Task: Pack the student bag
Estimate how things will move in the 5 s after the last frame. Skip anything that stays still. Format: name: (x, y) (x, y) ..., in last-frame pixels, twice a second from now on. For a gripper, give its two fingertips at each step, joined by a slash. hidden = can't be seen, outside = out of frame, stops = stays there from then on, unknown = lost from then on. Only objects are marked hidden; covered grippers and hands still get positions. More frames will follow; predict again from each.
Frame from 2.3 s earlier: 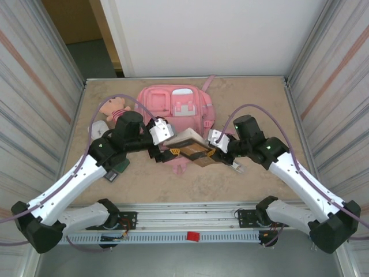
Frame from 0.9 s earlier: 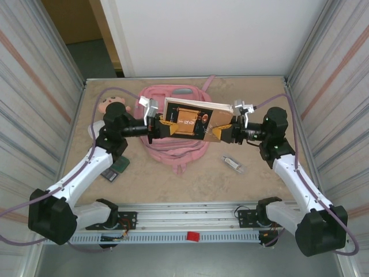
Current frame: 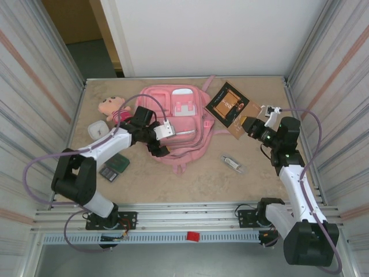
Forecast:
black and brown book: (233, 109) (229, 113) (233, 115) (242, 124) (245, 135) (234, 150) (216, 148) hidden hidden hidden hidden
pink backpack: (175, 124) (175, 123) (176, 124) (178, 131) (177, 133) (179, 133) (179, 131) (178, 129) (178, 126) (176, 127) (176, 128)
robot's left gripper: (163, 130)/(168, 148) (164, 126)/(169, 143) (172, 134)/(172, 134) (178, 129)/(178, 130) (179, 125)/(179, 126) (179, 120)/(180, 120) (179, 115)/(180, 115) (179, 110)/(180, 110) (180, 108)/(180, 108) (176, 107)/(176, 107) (174, 110)/(175, 110)
robot's right gripper: (241, 119)/(243, 120) (235, 122)/(236, 123) (240, 123)/(242, 124) (250, 127)/(251, 129) (253, 138)/(255, 140) (245, 155)/(247, 157) (222, 147)/(224, 149) (201, 131)/(202, 132) (182, 126)/(183, 128) (187, 126)/(192, 135) (219, 128)/(228, 138)

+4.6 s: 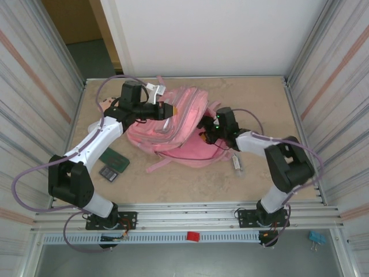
pink backpack: (176, 127) (176, 129) (175, 130) (176, 132) (176, 132) (175, 130) (173, 129) (175, 126) (183, 120) (188, 117) (191, 116)
robot's left gripper: (175, 108)/(175, 108) (174, 111)/(175, 111) (173, 110)/(173, 110) (181, 126)/(181, 127) (179, 133)/(187, 143) (149, 124)/(162, 127) (140, 137)/(152, 136) (137, 138)/(149, 136) (136, 136)/(147, 133) (137, 142)/(147, 139) (139, 148)/(147, 145)
robot's right gripper: (193, 124)/(199, 134) (218, 135)/(229, 144) (220, 150)/(221, 151) (208, 155)/(213, 160) (217, 152)/(230, 153) (196, 175)/(199, 156) (192, 174)/(189, 157) (187, 161)/(187, 159) (197, 131)/(197, 128) (203, 124)/(203, 121) (205, 118)/(205, 115)

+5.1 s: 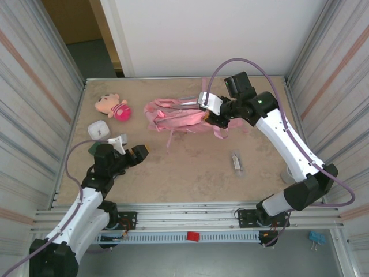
pink backpack: (191, 115) (191, 115) (191, 115) (191, 116) (190, 116) (189, 116) (187, 117) (187, 120) (188, 125) (188, 128) (187, 129)
robot's left gripper: (139, 149)/(147, 146) (140, 147)/(148, 145) (152, 135)/(160, 135) (158, 129)/(164, 129) (164, 128)/(165, 128) (176, 131)/(176, 131) (188, 136)/(190, 138) (165, 126)/(174, 146) (171, 127)/(177, 149) (183, 137)/(183, 138) (186, 137)/(186, 137)
robot's right gripper: (205, 117)/(206, 115) (205, 117)/(206, 114) (204, 119)/(204, 116) (202, 120)/(203, 118) (203, 122)/(204, 120) (200, 124)/(201, 122) (198, 130)/(199, 128) (205, 140)/(205, 138) (205, 145)/(205, 142) (206, 145)/(206, 140) (206, 146)/(215, 137)

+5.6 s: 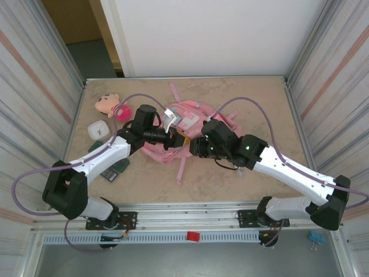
pink backpack: (187, 131) (186, 131) (186, 131) (185, 131) (184, 132) (183, 132) (181, 133) (179, 134) (191, 130) stops
robot's left gripper: (189, 137)/(189, 138) (190, 139)/(190, 139) (191, 138)/(191, 138) (191, 138)/(192, 138) (191, 138)/(192, 138) (187, 141)/(188, 142) (167, 143)/(177, 147) (153, 155)/(165, 151) (150, 123)/(160, 117) (152, 155)/(158, 147) (164, 150)/(166, 146)
robot's right gripper: (191, 147)/(199, 148) (193, 141)/(200, 143) (196, 141)/(200, 142) (198, 143)/(201, 143) (200, 145)/(201, 145) (211, 144)/(212, 144) (209, 156)/(210, 156) (204, 165)/(204, 165) (182, 165)/(183, 165) (174, 164)/(175, 164) (174, 165)/(175, 165)

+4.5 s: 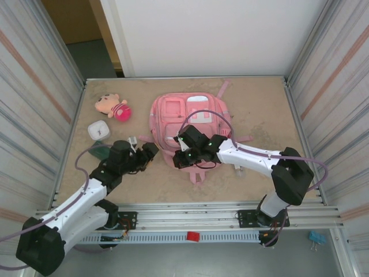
pink backpack: (191, 130) (191, 130) (188, 130) (186, 131) (186, 131) (187, 131) (186, 130) (183, 132) (182, 132) (179, 133) (176, 134)
robot's left gripper: (151, 155)/(158, 146) (163, 150)/(166, 146) (157, 145)/(157, 144) (151, 143)/(155, 141) (164, 139)/(173, 149) (184, 147)/(186, 154) (178, 149)/(178, 150) (177, 145)/(180, 162) (186, 146)/(187, 151) (180, 144)/(180, 145) (177, 143)/(177, 145)
robot's right gripper: (175, 164)/(175, 164) (174, 165)/(175, 165) (186, 160)/(187, 160) (195, 159)/(196, 159) (195, 161)/(195, 161) (194, 161)/(195, 161) (207, 151)/(207, 151) (201, 155)/(201, 155) (200, 153)/(201, 153) (213, 144)/(214, 144) (216, 135)/(216, 135)

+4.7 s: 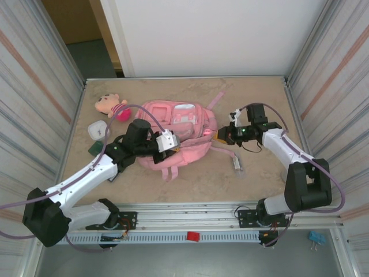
robot's left gripper: (177, 143)/(177, 145) (176, 142)/(178, 146) (187, 135)/(194, 151) (190, 145)/(191, 146) (186, 140)/(186, 141) (184, 138)/(185, 139) stops
robot's right gripper: (215, 137)/(216, 138) (215, 135)/(215, 136) (205, 143)/(205, 143) (204, 143)/(205, 143) (202, 140)/(202, 140) (200, 146)/(203, 144) (196, 148)/(199, 145) (195, 146)/(195, 146) (200, 141)/(200, 141) (195, 142)/(198, 141) (192, 145)/(195, 143)

